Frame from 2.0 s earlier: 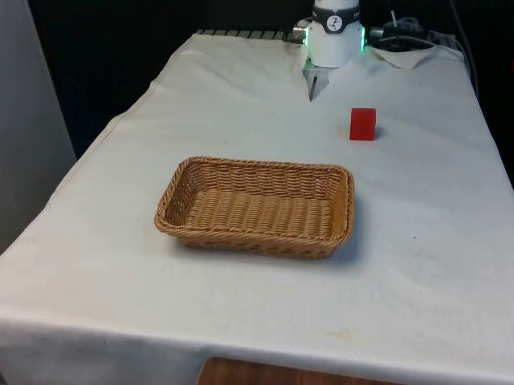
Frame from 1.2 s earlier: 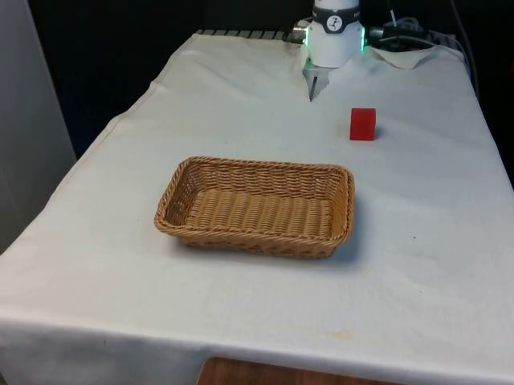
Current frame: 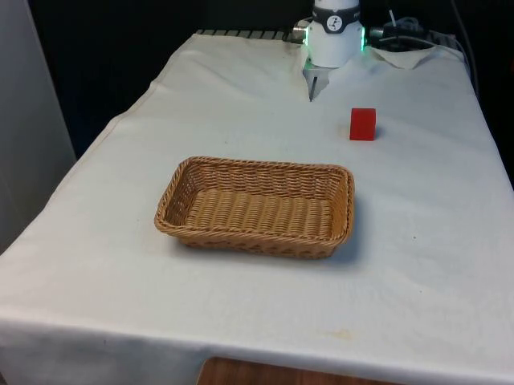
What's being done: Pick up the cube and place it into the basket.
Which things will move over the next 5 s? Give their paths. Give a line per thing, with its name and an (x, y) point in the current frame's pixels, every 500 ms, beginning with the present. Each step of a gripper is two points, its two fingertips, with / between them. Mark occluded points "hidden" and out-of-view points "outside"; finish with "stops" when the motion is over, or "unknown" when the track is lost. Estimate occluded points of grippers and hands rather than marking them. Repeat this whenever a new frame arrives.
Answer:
black two-finger gripper: outside outside outside outside outside outside outside (328, 10)/(381, 10) (331, 21)/(383, 21) (335, 37)/(386, 36) (340, 54)/(391, 53)

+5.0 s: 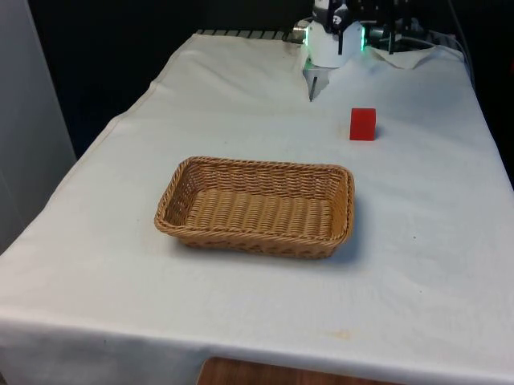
red cube: (363, 124) (363, 124) (363, 124) (363, 124) (363, 124) (363, 124) (360, 124) (359, 120) (361, 106) (364, 88) (367, 65)
black two-finger gripper: (340, 54)/(391, 53) (340, 71)/(389, 70) (339, 88)/(387, 88) (337, 102)/(385, 103) (336, 115)/(382, 116) (335, 123)/(381, 124) (340, 127)/(375, 128) (345, 124)/(373, 125) (347, 110)/(376, 111) (349, 94)/(378, 94) (351, 70)/(382, 70)

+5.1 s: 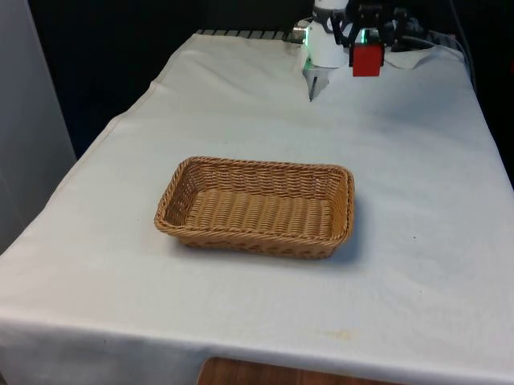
red cube: (367, 60) (366, 41) (352, 36) (340, 36) (328, 39) (316, 43) (315, 54) (311, 69) (300, 89) (281, 111) (268, 127)
black two-finger gripper: (351, 66)/(382, 65) (350, 47)/(382, 47) (336, 43)/(369, 42) (323, 44)/(357, 42) (311, 47)/(345, 46) (298, 50)/(333, 49) (297, 61)/(334, 61) (293, 76)/(330, 77) (280, 95)/(319, 98) (262, 117)/(301, 122) (249, 132)/(288, 138)

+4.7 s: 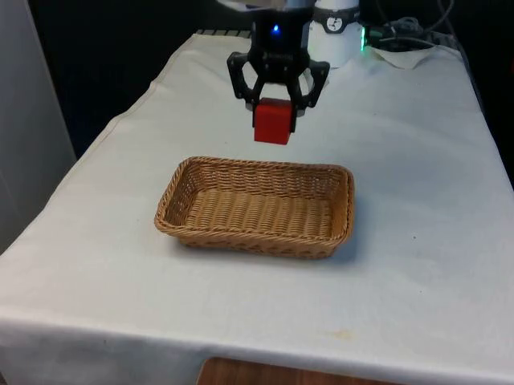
red cube: (273, 121) (265, 131) (265, 140) (265, 150) (265, 160) (267, 179) (269, 198) (268, 205) stops
black two-finger gripper: (254, 126)/(293, 132) (246, 136)/(285, 142) (246, 145)/(285, 151) (246, 154)/(285, 161) (247, 164)/(285, 170) (249, 183)/(286, 189) (251, 202)/(287, 208) (247, 207)/(290, 214) (241, 204)/(295, 212) (237, 186)/(296, 195) (236, 172)/(296, 181)

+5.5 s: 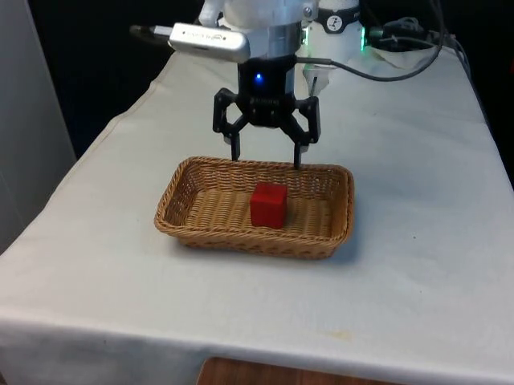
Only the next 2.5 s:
black two-finger gripper: (234, 160)/(296, 168) (238, 148)/(300, 155) (242, 136)/(303, 142) (246, 124)/(307, 129) (252, 111)/(313, 116) (258, 99)/(318, 103)

